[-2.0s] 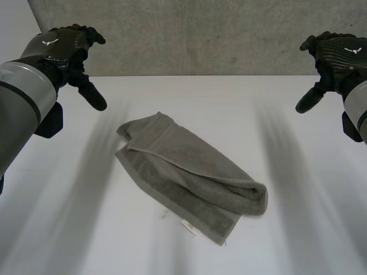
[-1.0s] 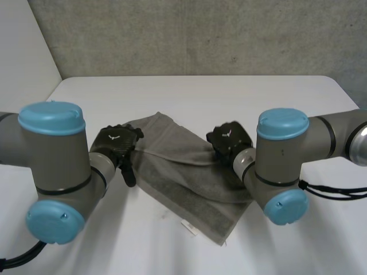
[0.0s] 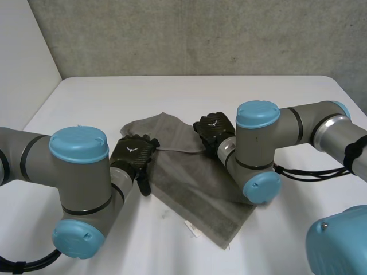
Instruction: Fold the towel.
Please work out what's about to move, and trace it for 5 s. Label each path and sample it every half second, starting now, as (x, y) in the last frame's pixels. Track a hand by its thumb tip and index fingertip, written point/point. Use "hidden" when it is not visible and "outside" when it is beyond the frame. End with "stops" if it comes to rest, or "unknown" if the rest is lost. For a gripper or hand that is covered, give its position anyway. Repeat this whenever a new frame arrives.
grey towel: (193, 175) (222, 139) (252, 103) (262, 98) (223, 171) (222, 174) (219, 171) (215, 164) (213, 174) (212, 184) (202, 115)
left robot hand: (146, 193)/(158, 145) (146, 189)/(157, 140) (145, 185)/(156, 134) (145, 181)/(155, 130) (148, 177)/(158, 125) (160, 170)/(172, 123) (174, 183)/(188, 162) (161, 200)/(171, 179) (164, 170)/(172, 150) (167, 140)/(174, 121) outside
right robot hand: (211, 155)/(198, 131) outside outside outside (241, 108)/(229, 83) (264, 194)/(244, 155) (255, 205)/(237, 178) (258, 135)/(244, 114) (265, 156)/(250, 135) (273, 177)/(256, 155) (308, 80)/(296, 60)

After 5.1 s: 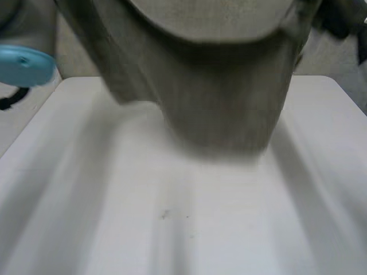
grey towel: (198, 77) (186, 146) (188, 164) (186, 162) (185, 161) (187, 147) (192, 123) (197, 93) (186, 87) (198, 135) (198, 135)
left robot hand: outside (91, 167)/(95, 155) (95, 176)/(96, 164) (86, 174)/(90, 162) (78, 171)/(84, 161) (64, 138)/(71, 128) (44, 65)/(53, 55) (74, 48)/(79, 38) (84, 104)/(83, 92) (87, 163)/(92, 152) (87, 162)/(92, 151)
right robot hand: (324, 26)/(314, 6) (263, 178)/(248, 160) (274, 213)/(256, 164) (279, 206)/(265, 170) (284, 200)/(275, 176) (305, 150)/(300, 132) (351, 47)/(341, 32) (323, 28)/(314, 18) (286, 119)/(273, 99) (296, 181)/(279, 158) (307, 181)/(297, 161)

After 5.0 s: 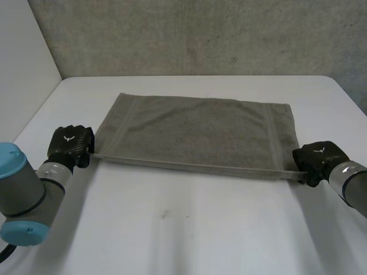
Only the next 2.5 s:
grey towel: (198, 135) (200, 138) (195, 162) (192, 154) (189, 144) (190, 148)
left robot hand: (87, 162)/(92, 151) (96, 163)/(102, 154) (54, 183)/(64, 170) (85, 133)/(93, 124) (91, 124)/(99, 100) (94, 138)/(105, 92)
right robot hand: (307, 181)/(297, 161) (307, 183)/(295, 162) (340, 222)/(310, 197) (310, 145)/(293, 127) (288, 126)/(277, 101) (292, 140)/(278, 101)

